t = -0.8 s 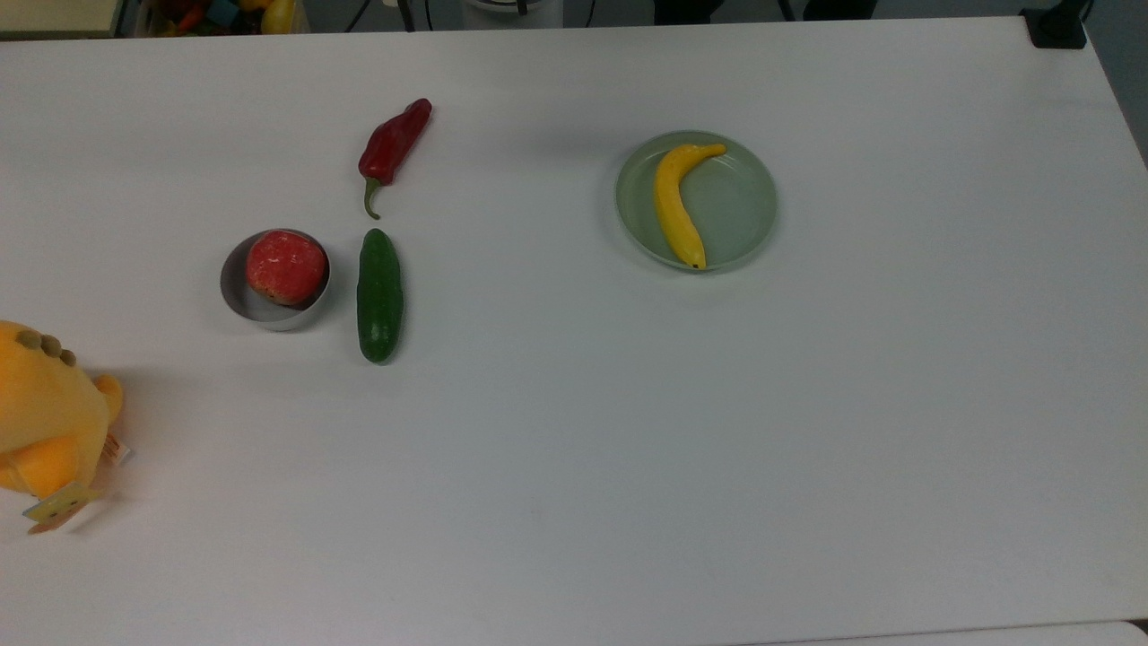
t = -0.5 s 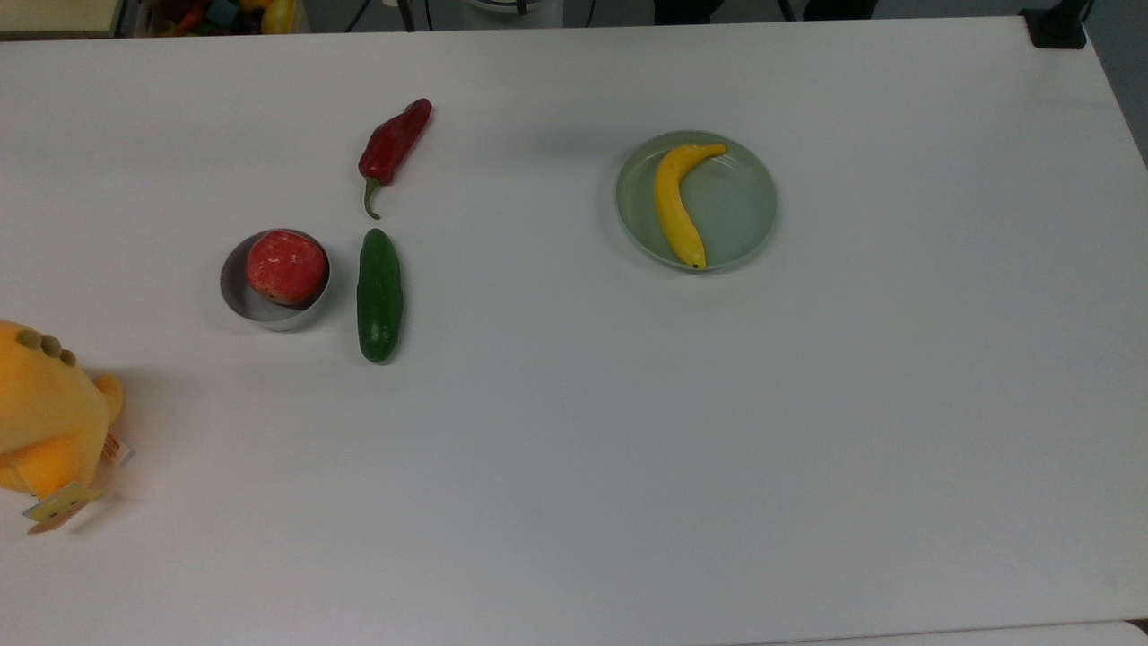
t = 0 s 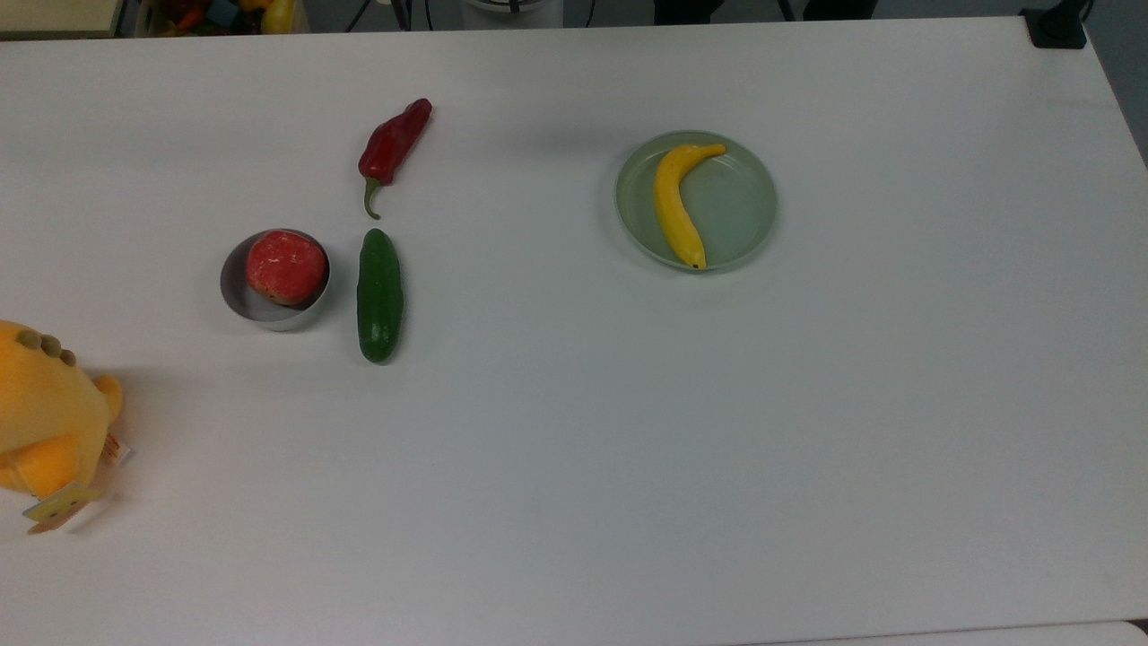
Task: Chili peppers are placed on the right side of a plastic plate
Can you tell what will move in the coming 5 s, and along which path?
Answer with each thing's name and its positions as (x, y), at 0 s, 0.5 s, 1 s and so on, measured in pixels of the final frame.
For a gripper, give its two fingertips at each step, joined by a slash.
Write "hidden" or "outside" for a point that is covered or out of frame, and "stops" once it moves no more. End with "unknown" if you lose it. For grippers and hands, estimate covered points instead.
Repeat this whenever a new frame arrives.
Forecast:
red chili pepper: (393, 147) (393, 147) (393, 147) (393, 147) (393, 147) (393, 147) (386, 147) (392, 148) (458, 151) (555, 155) (571, 183)
black robot gripper: (404, 29)/(515, 13) (404, 33)/(505, 18) (400, 38)/(492, 26) (393, 56)/(478, 49) (384, 91)/(464, 88) (359, 122)/(437, 123) (341, 141)/(404, 143) (375, 147)/(409, 149) (442, 153)/(476, 151) (536, 160)/(573, 151) (553, 187)/(591, 178)

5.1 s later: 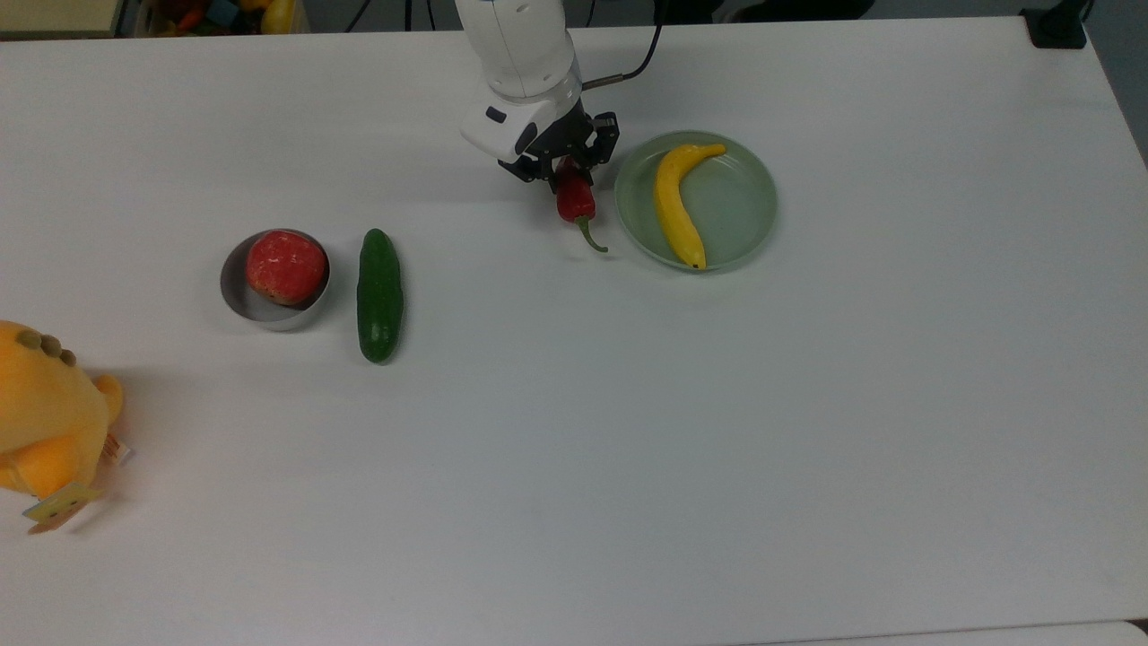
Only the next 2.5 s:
black robot gripper: (554, 190)/(592, 181) (547, 197)/(618, 178) (545, 160)/(629, 144) (502, 76)/(601, 73) outside (416, 23)/(531, 22)

